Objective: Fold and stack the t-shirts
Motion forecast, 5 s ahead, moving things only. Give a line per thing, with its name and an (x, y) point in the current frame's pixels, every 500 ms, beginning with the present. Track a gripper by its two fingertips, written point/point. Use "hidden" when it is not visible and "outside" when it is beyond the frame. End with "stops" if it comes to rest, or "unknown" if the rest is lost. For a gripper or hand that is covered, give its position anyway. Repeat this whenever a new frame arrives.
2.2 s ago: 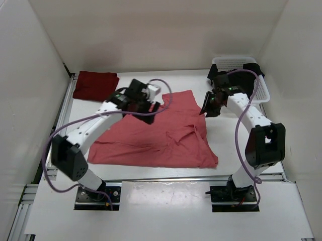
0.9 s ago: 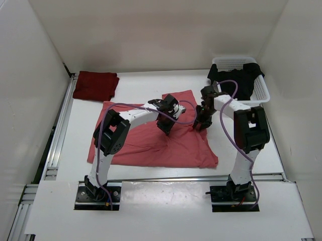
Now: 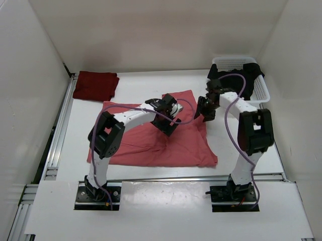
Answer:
pink t-shirt: (154, 132) (154, 132) (154, 132) (154, 132) (155, 138) (157, 144) (157, 144) (157, 144) (157, 144) (156, 146) (154, 152)
robot's left gripper: (158, 127)/(169, 136) (84, 132)/(101, 131) (77, 158)/(93, 152) (91, 157)/(91, 157) (86, 167)/(86, 167) (74, 170)/(91, 163) (83, 108)/(98, 105) (93, 111)/(107, 108) (101, 115)/(109, 114) (105, 118)/(105, 118) (96, 139)/(96, 139)
robot's right gripper: (195, 118)/(202, 121) (208, 146)/(219, 152) (206, 161)/(216, 168) (208, 161)/(208, 161) (214, 167)/(214, 167) (211, 156)/(223, 166) (189, 84)/(202, 88) (187, 97)/(198, 100) (189, 100)/(189, 100) (192, 104)/(192, 104) (205, 138)/(205, 138)

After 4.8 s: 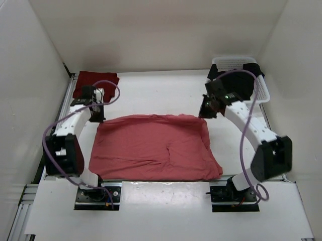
pink t-shirt: (154, 148) (155, 156) (155, 157) (155, 158) (155, 158) (155, 158) (154, 158) stops
robot's left gripper: (101, 122)/(101, 122) (93, 144)/(93, 144) (94, 141)/(94, 141) (90, 154)/(99, 154) (85, 140)/(100, 139) (90, 146)/(101, 145) (97, 143)/(97, 143) (85, 136)/(101, 134) (145, 116)/(156, 124) (176, 148)/(183, 157) (177, 147)/(182, 153)
robot's right gripper: (200, 116)/(200, 116) (206, 150)/(206, 150) (204, 151)/(204, 151) (204, 161)/(205, 161) (200, 154)/(207, 156) (199, 153)/(202, 154) (203, 158)/(203, 158) (200, 160)/(207, 162) (201, 157)/(207, 159) (200, 162)/(206, 164) (199, 163)/(204, 165)

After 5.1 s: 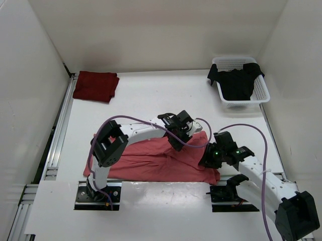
robot's left gripper: (178, 148)/(180, 150) (179, 148)/(179, 148) (179, 149)/(179, 149) (178, 148)/(178, 148) (175, 142)/(175, 142) (170, 138)/(173, 141) (159, 121)/(169, 130) (102, 134)/(115, 137) (95, 138)/(107, 138) (94, 138)/(106, 137) (92, 136)/(106, 135)
robot's right gripper: (199, 164)/(203, 165) (201, 165)/(205, 167) (201, 165)/(203, 166) (202, 156)/(202, 156) (204, 139)/(204, 139) (201, 134)/(206, 136) (203, 132)/(208, 134) (199, 148)/(205, 150) (199, 150)/(203, 152) (204, 150)/(204, 150) (202, 151)/(211, 155)

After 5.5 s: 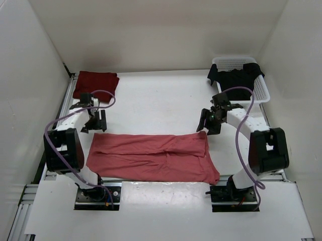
pink t-shirt: (152, 158) (155, 142) (157, 127) (156, 125) (156, 123) (154, 121) (153, 120) (153, 120) (153, 120) (154, 120) (157, 123)
robot's left gripper: (88, 132)/(103, 130) (85, 140)/(99, 137) (80, 139)/(95, 135) (97, 137)/(112, 135) (103, 140)/(118, 140) (103, 143)/(117, 144) (105, 148)/(120, 149) (103, 154)/(118, 155) (91, 151)/(108, 151) (91, 146)/(108, 145) (99, 145)/(114, 147)
robot's right gripper: (197, 131)/(207, 133) (198, 140)/(199, 140) (181, 85)/(182, 86) (172, 80)/(183, 83) (196, 100)/(206, 107) (198, 94)/(199, 95) (172, 84)/(182, 91) (182, 94)/(195, 99) (170, 160)/(179, 162) (147, 162)/(156, 165) (163, 169)/(163, 169)

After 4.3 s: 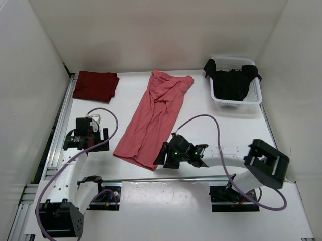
pink t-shirt: (153, 120) (154, 120) (163, 127) (164, 128) (164, 128) (164, 128) (164, 128) (164, 128) (164, 128) (164, 125) (165, 118)
robot's left gripper: (90, 148)/(107, 147) (93, 144)/(109, 143) (116, 155)/(129, 164) (125, 169)/(134, 182) (123, 166)/(134, 176) (127, 154)/(136, 161) (128, 162)/(137, 170) (133, 164)/(139, 168) (139, 167)/(139, 167) (140, 167)/(140, 167) (143, 128)/(143, 128)
robot's right gripper: (154, 163)/(163, 165) (152, 165)/(153, 166) (175, 173)/(179, 175) (175, 167)/(184, 170) (170, 168)/(180, 171) (172, 170)/(182, 173) (174, 170)/(184, 173) (174, 170)/(184, 174) (174, 172)/(183, 175) (177, 176)/(177, 176) (178, 133)/(178, 133)

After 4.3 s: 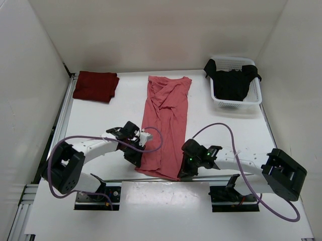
pink t-shirt: (164, 128) (165, 120) (165, 113) (166, 107) stops
robot's left gripper: (140, 166)/(140, 166) (142, 145)/(142, 145) (144, 110)/(144, 110) (144, 107)/(148, 108) (127, 95)/(141, 98) (110, 114)/(124, 114) (108, 116)/(122, 116) (106, 119)/(120, 117) (106, 121)/(120, 119) (112, 121)/(126, 121) (113, 121)/(127, 121)
robot's right gripper: (178, 176)/(178, 176) (177, 151)/(177, 151) (180, 112)/(180, 112) (181, 111)/(187, 113) (179, 104)/(179, 104) (163, 123)/(163, 123) (163, 119)/(163, 119) (163, 117)/(163, 117) (165, 102)/(165, 102) (168, 100)/(168, 100) (160, 115)/(160, 115)

